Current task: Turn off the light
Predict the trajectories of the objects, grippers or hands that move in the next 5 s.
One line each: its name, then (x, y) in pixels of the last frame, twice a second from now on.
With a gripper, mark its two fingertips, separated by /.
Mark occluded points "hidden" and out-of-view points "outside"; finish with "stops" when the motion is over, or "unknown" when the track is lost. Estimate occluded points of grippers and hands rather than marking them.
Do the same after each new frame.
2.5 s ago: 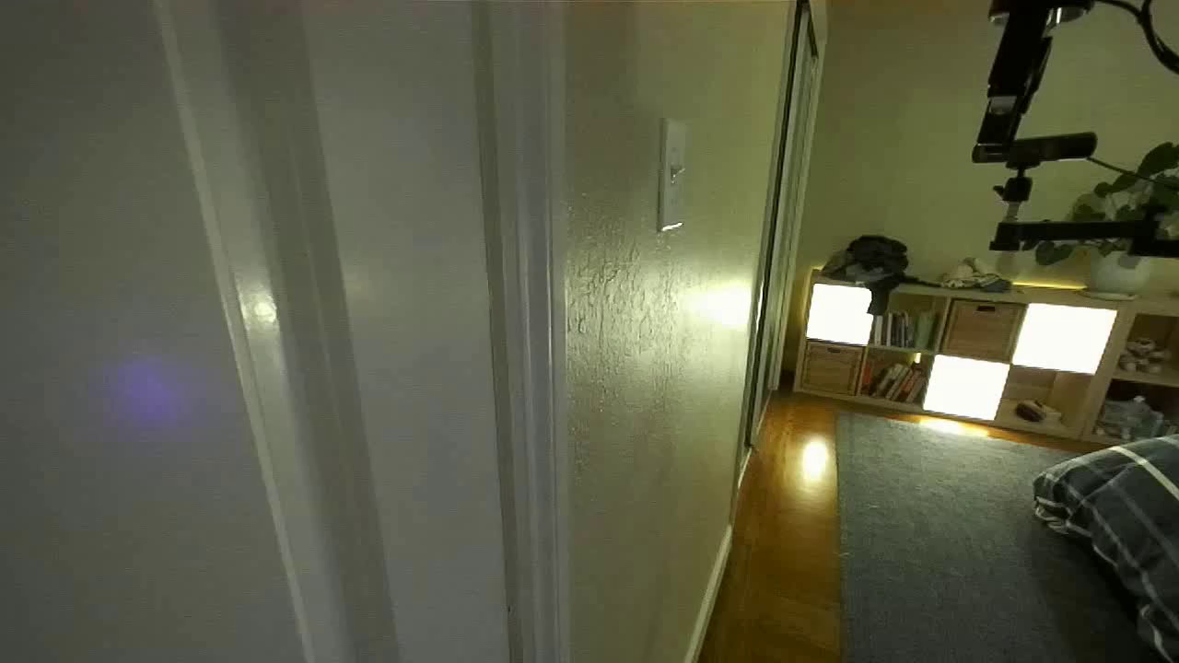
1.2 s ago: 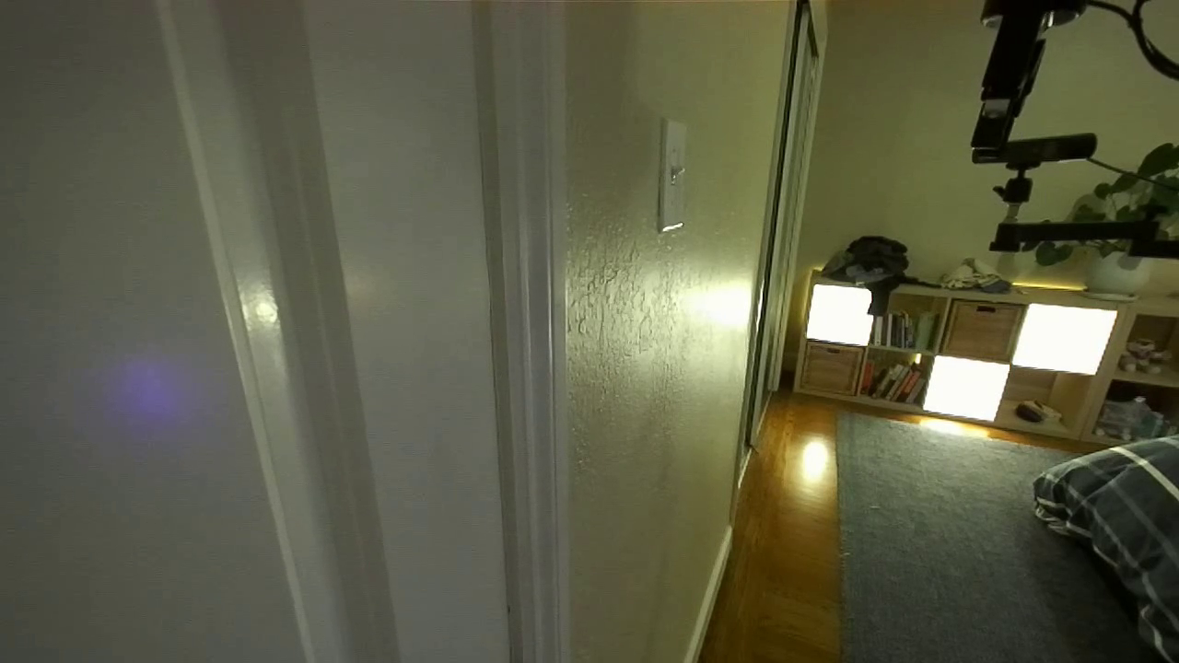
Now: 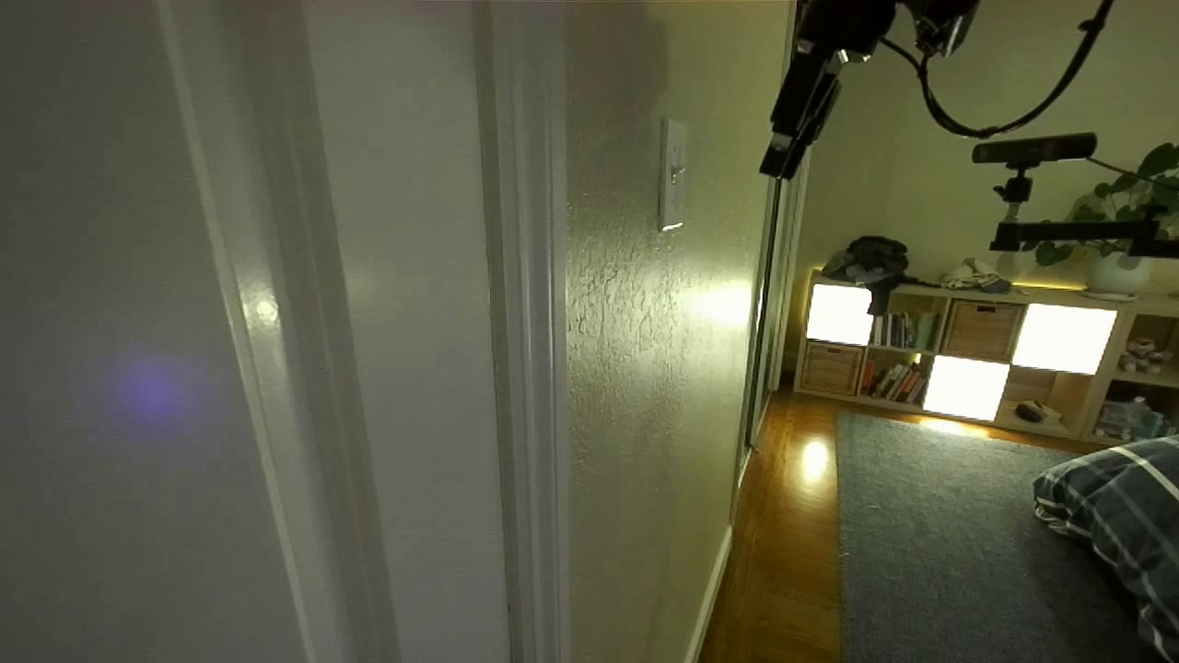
gripper: (780, 177)/(766, 174) (730, 154)/(724, 154) (705, 160)/(703, 160) (683, 154)/(681, 154) (692, 165)/(690, 165) (690, 159)/(688, 159) (684, 152)/(682, 152) (685, 158)/(683, 158) (686, 167)/(684, 167) (690, 175)/(688, 175) (699, 188)/(697, 188)

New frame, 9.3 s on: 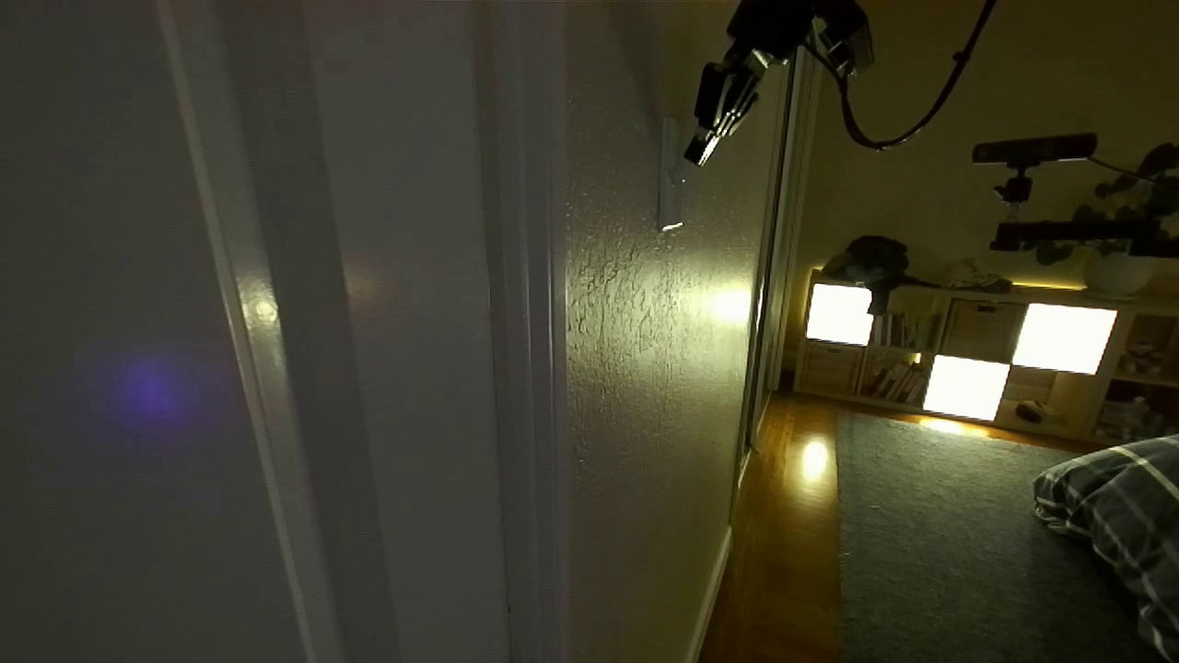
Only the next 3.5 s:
gripper: (692, 163)/(690, 162) (691, 168)/(689, 167) (685, 177)/(683, 176) (685, 183)/(683, 182) (706, 173)/(704, 172) (798, 196)/(797, 196) (864, 217)/(863, 217) (895, 213)/(891, 212)

